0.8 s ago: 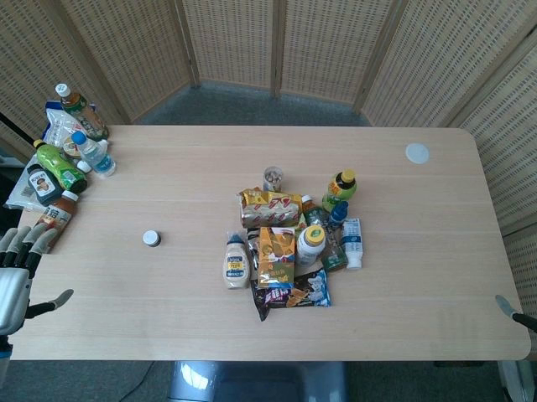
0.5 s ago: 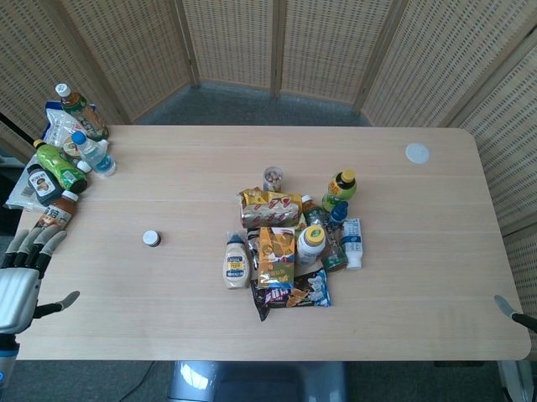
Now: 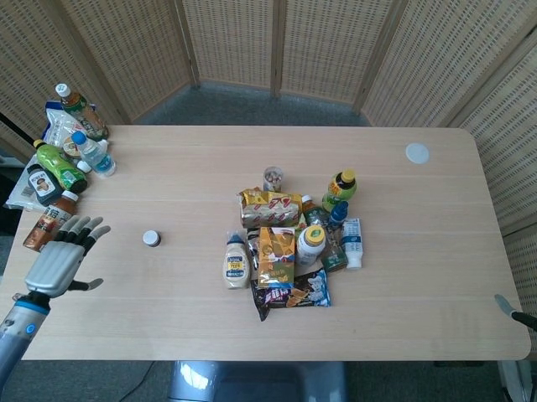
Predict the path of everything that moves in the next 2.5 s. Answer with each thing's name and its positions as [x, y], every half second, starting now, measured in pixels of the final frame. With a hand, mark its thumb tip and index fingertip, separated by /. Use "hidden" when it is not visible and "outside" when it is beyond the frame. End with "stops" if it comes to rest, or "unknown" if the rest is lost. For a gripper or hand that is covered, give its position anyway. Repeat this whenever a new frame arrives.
left robot hand: [102, 281]/[109, 228] [128, 247]/[138, 202] [150, 251]/[162, 209] [153, 251]/[160, 217] [153, 250]/[157, 228] [151, 244]/[155, 228]
right robot hand: [496, 296]/[535, 242] [499, 293]/[535, 240] [505, 291]/[535, 239] stops

